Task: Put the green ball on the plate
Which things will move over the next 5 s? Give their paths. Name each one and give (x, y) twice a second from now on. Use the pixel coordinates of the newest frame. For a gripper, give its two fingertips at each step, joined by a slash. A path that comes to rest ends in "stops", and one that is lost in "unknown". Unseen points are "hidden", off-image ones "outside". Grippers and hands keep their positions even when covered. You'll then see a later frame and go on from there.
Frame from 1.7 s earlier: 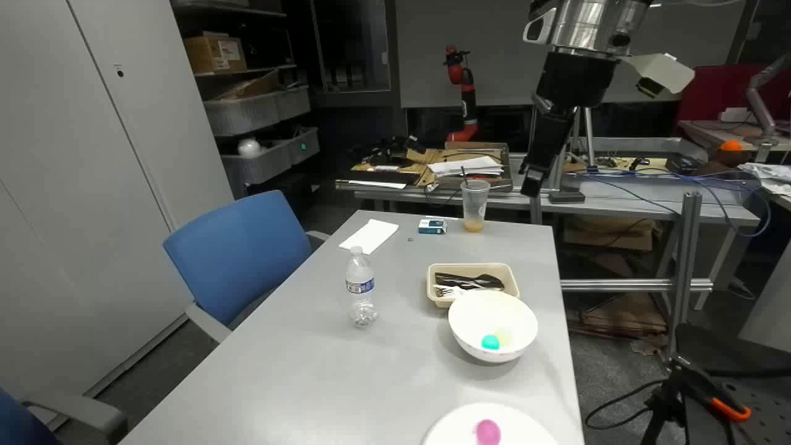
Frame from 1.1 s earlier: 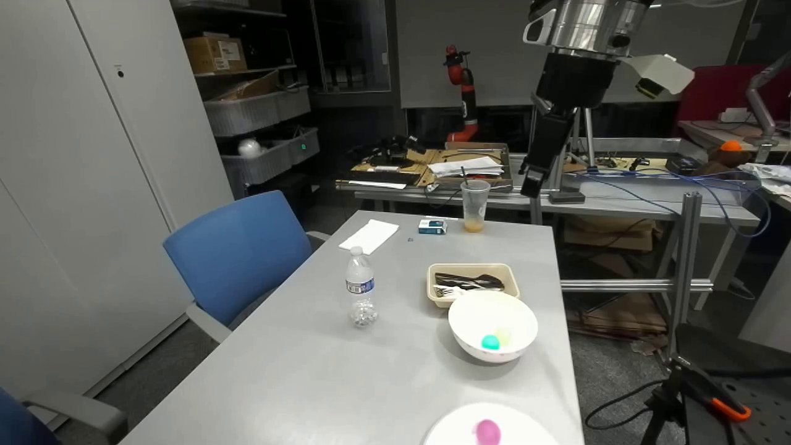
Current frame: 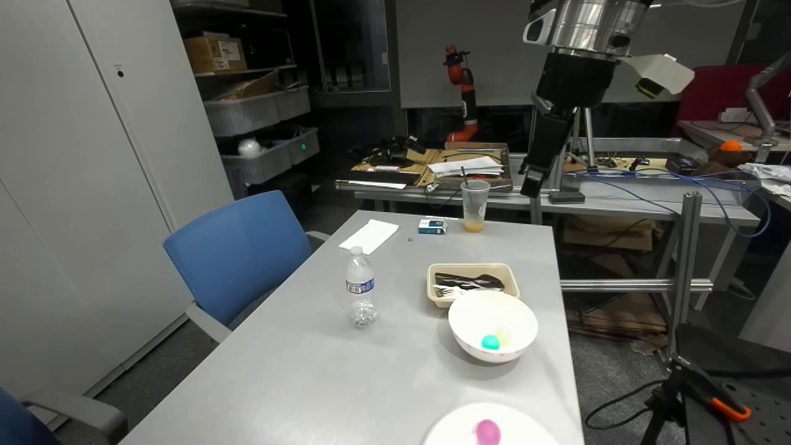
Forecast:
gripper: (541, 176)/(530, 193) (541, 176)/(530, 193) (546, 178)/(534, 196) (552, 177)/(539, 197) (557, 182)/(545, 203) (542, 158)/(522, 174) (523, 145)/(498, 158) (522, 158)/(496, 173) (514, 218)/(488, 237) (518, 246)/(493, 268) (519, 255)/(495, 278)

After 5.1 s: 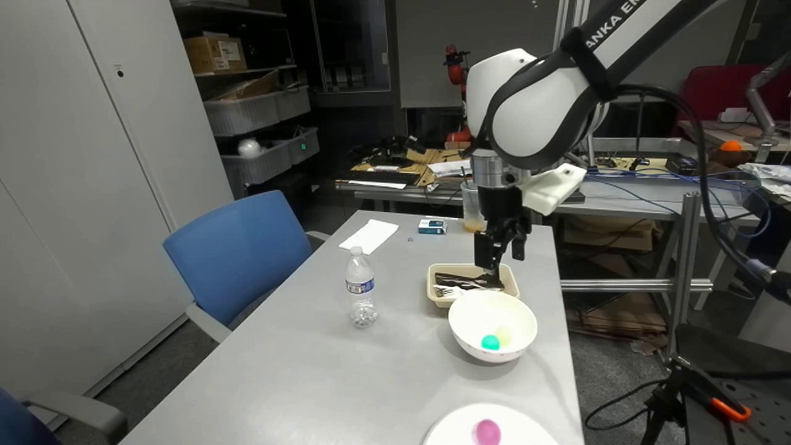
green ball: (491, 342) (491, 342) (491, 342) (491, 342) (491, 342) (493, 340) (495, 338) (496, 328) (496, 329) (498, 330) (503, 323)
yellow ball: (503, 335) (503, 335) (503, 335) (503, 335) (500, 335) (488, 334) (476, 334) stops
gripper: (518, 259)/(496, 282) (507, 282)/(492, 309) (505, 288)/(490, 314) (502, 301)/(490, 329) (494, 307)/(484, 336) (496, 316)/(489, 346) (497, 318)/(493, 349) (497, 320)/(493, 350) (497, 322)/(493, 346) (495, 326)/(493, 340) (502, 321)/(501, 336)

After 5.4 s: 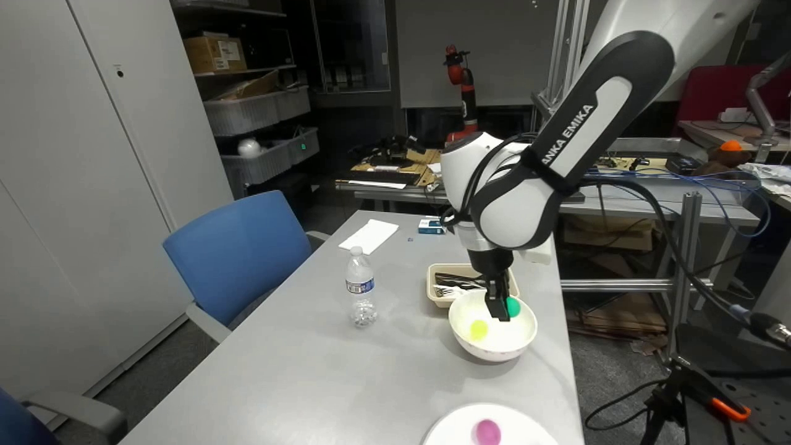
green ball: (510, 307) (512, 331) (497, 382) (490, 435) hidden hidden hidden hidden hidden hidden hidden
gripper: (506, 305)/(506, 320) (505, 326)/(508, 345) (486, 377)/(491, 401) (478, 426)/outside outside (471, 444)/outside (495, 414)/outside (515, 358)/(531, 416) (530, 315)/(543, 365) stops

